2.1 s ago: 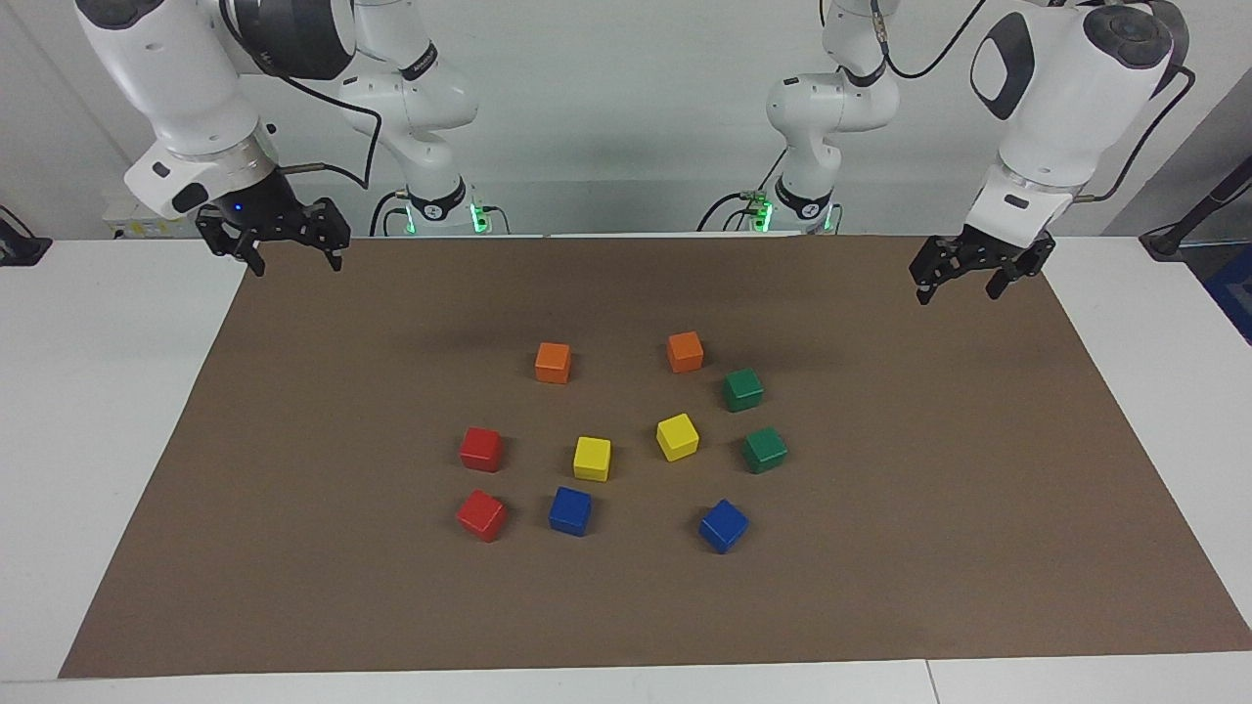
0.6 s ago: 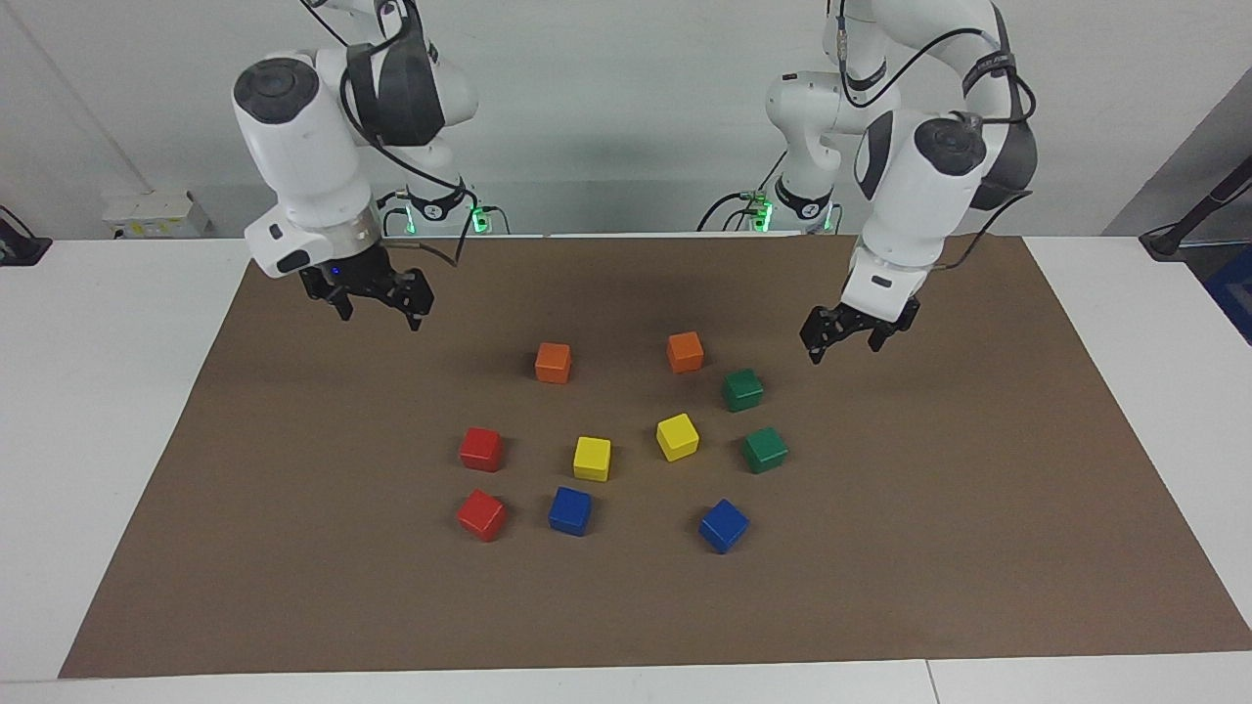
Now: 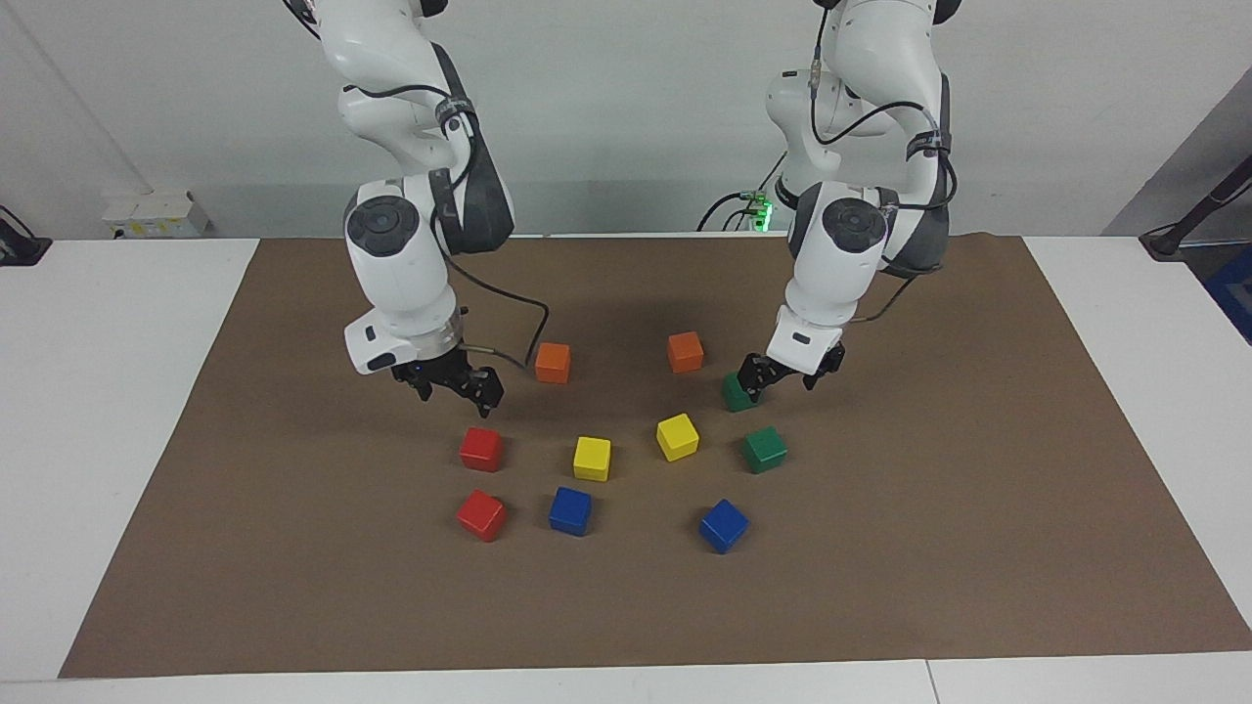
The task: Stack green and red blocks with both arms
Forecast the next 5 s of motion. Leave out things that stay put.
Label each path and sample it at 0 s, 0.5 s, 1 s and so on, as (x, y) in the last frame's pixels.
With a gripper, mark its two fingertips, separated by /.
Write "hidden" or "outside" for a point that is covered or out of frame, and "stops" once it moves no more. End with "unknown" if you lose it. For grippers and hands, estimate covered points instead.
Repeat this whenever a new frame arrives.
red block: (481, 450) (481, 450) (481, 450) (481, 450) (444, 440) (340, 407) (316, 417) (325, 436) stops
green block: (741, 389) (741, 389) (775, 385) (857, 379) (927, 393) (912, 409) stops
green block: (765, 450) (765, 450) (765, 450) (765, 450) (765, 450) (765, 450) (765, 450) (765, 450) (765, 450) (767, 450) (825, 420)
robot's left gripper: (755, 401)/(804, 389) (733, 412)/(779, 398) (739, 408)/(766, 399) (874, 399)/(903, 392) (904, 421)/(933, 419) (898, 426)/(934, 426) (876, 438)/(928, 432) (771, 463)/(821, 450) (762, 469)/(808, 451) (745, 468)/(784, 452) (796, 435)/(823, 423)
robot's right gripper: (434, 408)/(487, 424) (447, 433)/(497, 451) (449, 441)/(500, 456) (461, 451)/(496, 461) (450, 449)/(481, 455) (300, 407)/(334, 406) (307, 434)/(339, 432) (306, 441)/(343, 440) (266, 427)/(328, 427) (374, 447)/(434, 462) (440, 495)/(494, 519)

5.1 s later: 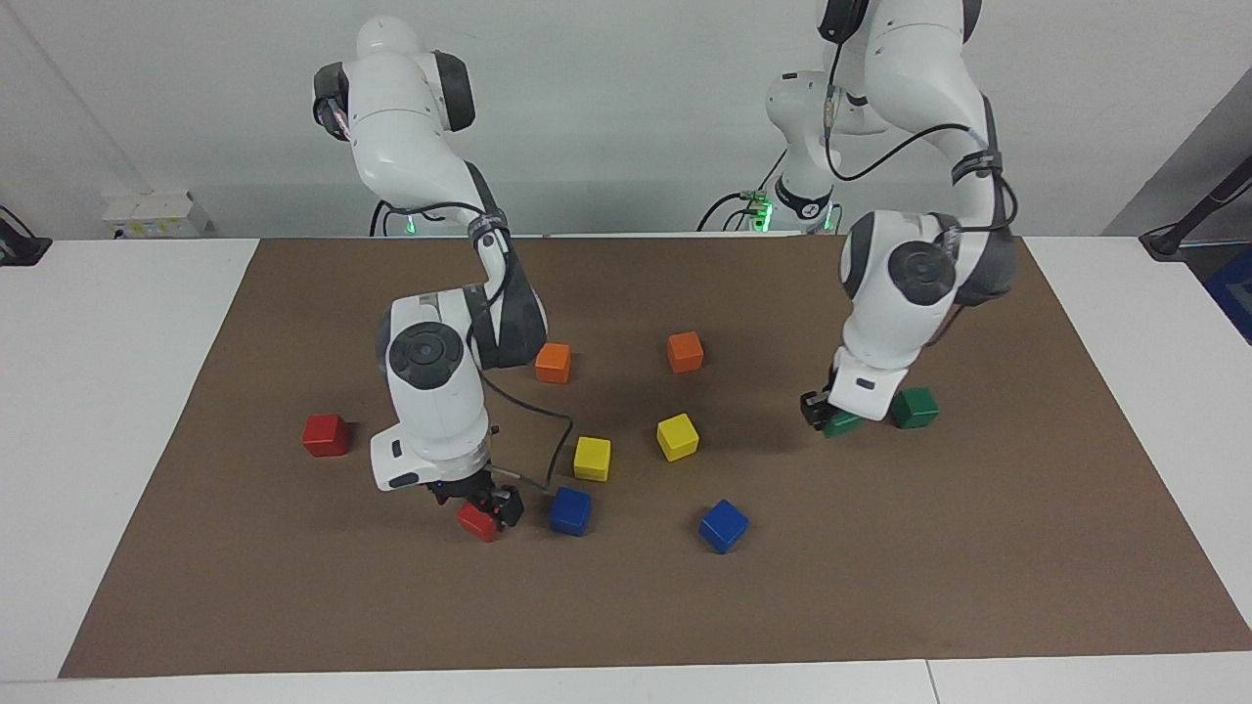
red block: (481, 516) (481, 516) (481, 518) (438, 493) (362, 448) (319, 428) stops
green block: (835, 415) (917, 395) (947, 399) (940, 398) (935, 397) stops
robot's left gripper: (818, 427)/(847, 416) (943, 399)/(975, 400) (925, 404)/(955, 406) (909, 406)/(939, 403) (911, 404)/(940, 401) (911, 403)/(941, 402) (909, 403)/(938, 402) (908, 403)/(937, 401) (908, 402)/(937, 401) (902, 399)/(950, 397) (919, 380)/(973, 377)
robot's right gripper: (444, 500)/(498, 524) (452, 518)/(503, 542) (465, 527)/(497, 542) (439, 512)/(472, 521) (310, 440)/(346, 443) (309, 440)/(342, 443) (308, 444)/(341, 446) (306, 449)/(339, 450) (304, 447)/(337, 449) (295, 439)/(349, 442) (273, 414)/(332, 416)

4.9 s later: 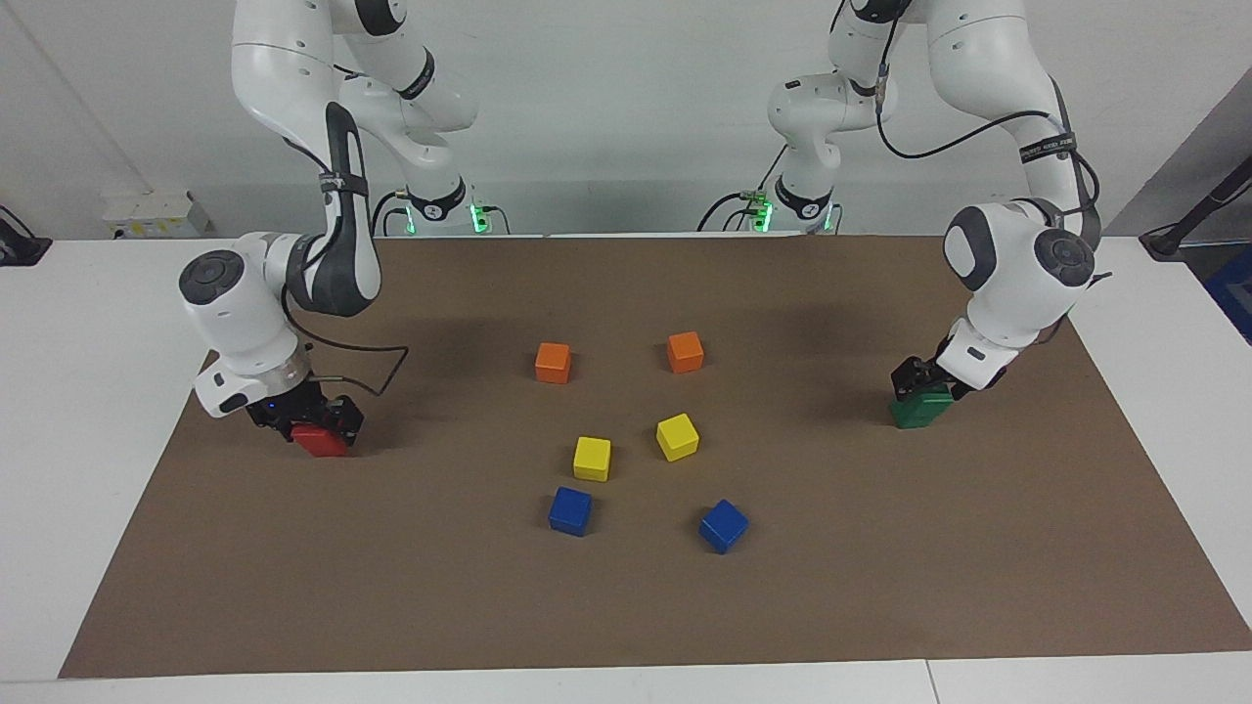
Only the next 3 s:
robot's left gripper: (913, 387)/(966, 385) (935, 350)/(993, 347) (930, 312)/(990, 308) (921, 312)/(980, 308) (919, 295)/(979, 290) (905, 287)/(967, 283) (911, 288)/(972, 284)
robot's right gripper: (288, 429)/(344, 432) (263, 344)/(330, 343) (278, 300)/(345, 297) (277, 286)/(346, 284) (263, 276)/(334, 274) stops

